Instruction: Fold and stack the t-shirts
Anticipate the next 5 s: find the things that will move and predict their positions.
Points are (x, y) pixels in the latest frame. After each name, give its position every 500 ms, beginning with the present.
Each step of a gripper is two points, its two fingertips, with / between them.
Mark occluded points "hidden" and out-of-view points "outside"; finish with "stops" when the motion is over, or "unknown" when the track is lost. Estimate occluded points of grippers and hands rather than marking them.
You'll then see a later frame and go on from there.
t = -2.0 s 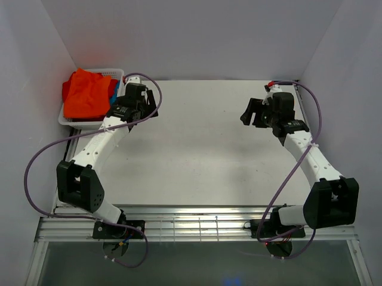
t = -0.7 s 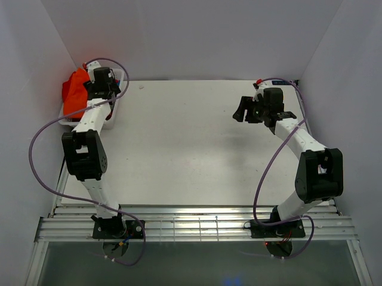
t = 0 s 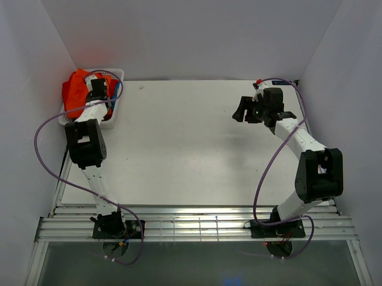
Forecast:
orange t-shirt: (88, 94) (91, 94) (174, 106) (216, 123) (216, 123) (213, 123) (200, 120) (193, 140) (199, 154) stops
robot's left gripper: (104, 107)/(104, 107) (109, 94)/(109, 94) (173, 77)/(173, 77) (175, 126)/(189, 127) (147, 118)/(163, 114) (146, 123)/(161, 119) (139, 122)/(154, 116) (137, 124)/(152, 117) (144, 142)/(152, 139) (144, 147)/(151, 144) (149, 149)/(149, 149)
robot's right gripper: (234, 116)/(245, 116) (233, 116)/(244, 117) (233, 115)/(245, 116) (222, 109)/(237, 108) (193, 110)/(204, 108) (199, 115)/(200, 115) (208, 62)/(208, 62) (237, 129)/(255, 127) (205, 121)/(218, 118) (199, 128)/(210, 124) (193, 134)/(203, 130)

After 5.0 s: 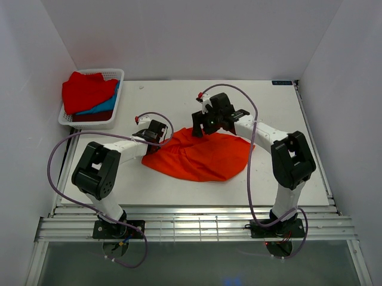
orange t-shirt: (199, 154) (198, 155) (196, 155) (196, 142) (196, 119) (197, 154) (190, 158) stops
robot's left gripper: (149, 149)/(149, 149) (148, 149)/(148, 149) (148, 149)/(148, 149) (146, 146)/(146, 146) (133, 107)/(133, 107) (125, 123)/(125, 123) (132, 137)/(132, 137) stops
robot's right gripper: (192, 135)/(202, 130) (185, 151)/(193, 146) (186, 151)/(191, 148) (192, 147)/(192, 147) (225, 99)/(226, 99) (248, 127)/(254, 126) (225, 150)/(237, 147) (212, 145)/(220, 142) (215, 143)/(220, 141) (218, 144)/(222, 142) (220, 141)/(220, 141)

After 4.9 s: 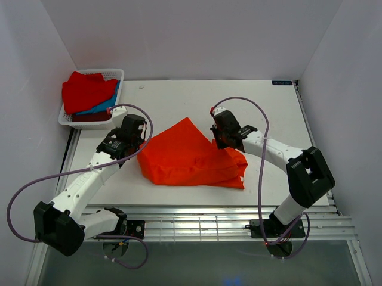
orange t-shirt: (190, 158) (198, 150) (206, 102) (225, 117) (230, 154) (214, 133) (225, 64) (210, 108) (211, 116) (213, 120) (213, 120)
robot's left gripper: (133, 138)/(133, 138) (132, 131)/(132, 131) (133, 88)/(133, 88) (132, 89)/(132, 89) (139, 87)/(139, 87) (164, 76)/(164, 76) (152, 63)/(152, 63) (156, 139)/(156, 139) (150, 143)/(150, 143) (159, 129)/(159, 129) (158, 140)/(158, 140)
robot's right gripper: (219, 142)/(220, 142) (227, 112)/(227, 112) (273, 52)/(273, 52) (324, 67)/(324, 67) (296, 57)/(296, 57) (254, 41)/(254, 41) (286, 27)/(286, 27) (246, 136)/(246, 135) (239, 157)/(248, 156) (241, 142)/(241, 142) (233, 156)/(233, 156)

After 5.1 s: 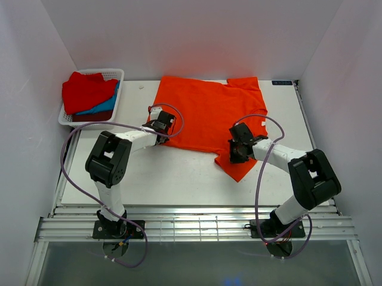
orange t-shirt: (213, 120) (213, 123) (209, 129) (207, 134) (207, 136) (205, 139) (204, 142) (204, 145) stops
robot's left gripper: (158, 140)/(158, 140) (156, 143)/(156, 143) (151, 154)/(151, 154) (154, 167)/(154, 167) (161, 154)/(161, 154) (158, 161)/(158, 161) (157, 166)/(157, 166) (158, 169)/(158, 169) (158, 158)/(170, 155) (146, 103)/(159, 100) (137, 101)/(149, 99)
robot's right gripper: (232, 161)/(232, 161) (235, 168)/(235, 168) (243, 177)/(243, 177) (241, 157)/(242, 157) (235, 146)/(236, 146) (233, 156)/(234, 156) (234, 161)/(234, 161) (233, 164)/(233, 164) (230, 151)/(238, 151) (239, 96)/(250, 97) (239, 85)/(249, 86)

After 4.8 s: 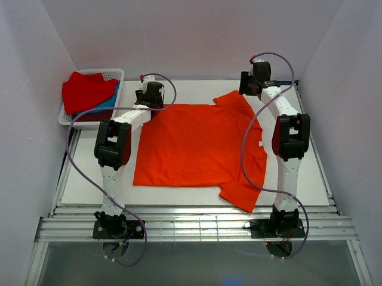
robot's left gripper: (143, 105)/(155, 103) (138, 104)/(149, 101) (142, 107)/(152, 105) (142, 108)/(152, 105) (140, 107)/(149, 104) (137, 105)/(147, 100) (144, 105)/(149, 102) (147, 106)/(149, 106) (147, 107)/(147, 107) (146, 104)/(146, 104) (144, 114)/(144, 114)
robot's right gripper: (239, 91)/(249, 92) (239, 88)/(249, 88) (237, 94)/(245, 95) (238, 95)/(240, 96) (239, 96)/(239, 96) (240, 86)/(240, 86) (238, 90)/(238, 90) (238, 93)/(238, 93) (239, 97)/(239, 97) (239, 104)/(239, 104) (243, 111)/(244, 111)

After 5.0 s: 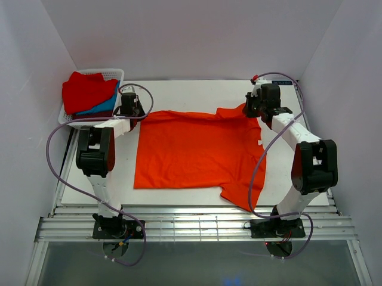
robot's left gripper: (143, 114)/(143, 114) (142, 121)/(142, 121) (141, 127)/(144, 126) (143, 113)/(143, 113) (154, 121)/(154, 121) (156, 125)/(156, 125) stops
robot's right gripper: (244, 110)/(244, 110) (247, 124)/(248, 124) (252, 128)/(252, 128) (254, 136)/(258, 136) (246, 131)/(250, 131) (244, 131)/(248, 131) (231, 124)/(236, 124) (222, 127)/(227, 127) (222, 131)/(224, 131) (224, 133)/(224, 133) (223, 144)/(223, 144)

